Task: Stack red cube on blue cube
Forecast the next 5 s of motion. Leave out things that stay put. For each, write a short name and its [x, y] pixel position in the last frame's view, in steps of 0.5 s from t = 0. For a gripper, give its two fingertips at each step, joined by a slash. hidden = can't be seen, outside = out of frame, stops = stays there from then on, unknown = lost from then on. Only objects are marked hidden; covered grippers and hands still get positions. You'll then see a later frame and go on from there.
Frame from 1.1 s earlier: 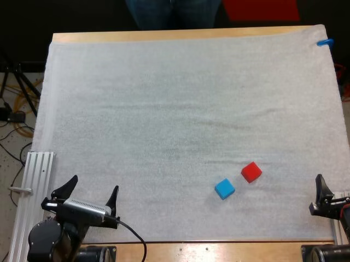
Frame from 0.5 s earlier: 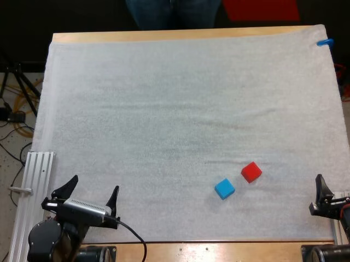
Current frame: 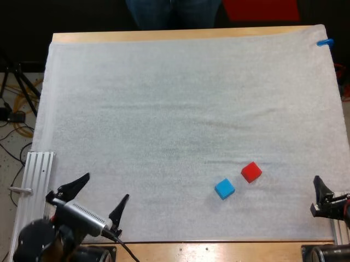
red cube: [252, 172] [252, 172] [252, 172] [252, 172] [252, 172] [252, 171] hidden hidden hidden [224, 186] [224, 186]
robot's left gripper: [90, 180]/[125, 197] [127, 191]/[150, 222] [132, 192]/[154, 224] stops
robot's right gripper: [318, 182]/outside [304, 176]/[337, 159] [278, 172]/[304, 151] [254, 166]/[273, 145] [246, 175]/[263, 156] [250, 174]/[259, 164] [249, 157]/[258, 145] [227, 177]/[233, 163] [222, 187]/[227, 173] [219, 191]/[227, 169] [220, 186]/[231, 161]

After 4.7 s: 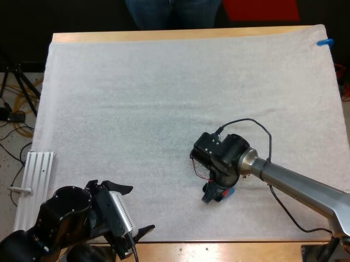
robot's left gripper: [132, 192]/[154, 224] [132, 193]/[154, 224] [128, 152]/[157, 172] [82, 132]/[117, 137] [68, 149]/[108, 159] [61, 198]/[104, 212] [70, 212]/[110, 225] [78, 188]/[116, 200] [85, 185]/[120, 195] stops
robot's right gripper: [218, 191]/[227, 168] [229, 189]/[242, 163] [256, 145]/[278, 126] [307, 118]/[337, 107] [325, 139]/outside [341, 179]/outside [338, 193]/outside [325, 184]/outside [320, 186]/outside stops

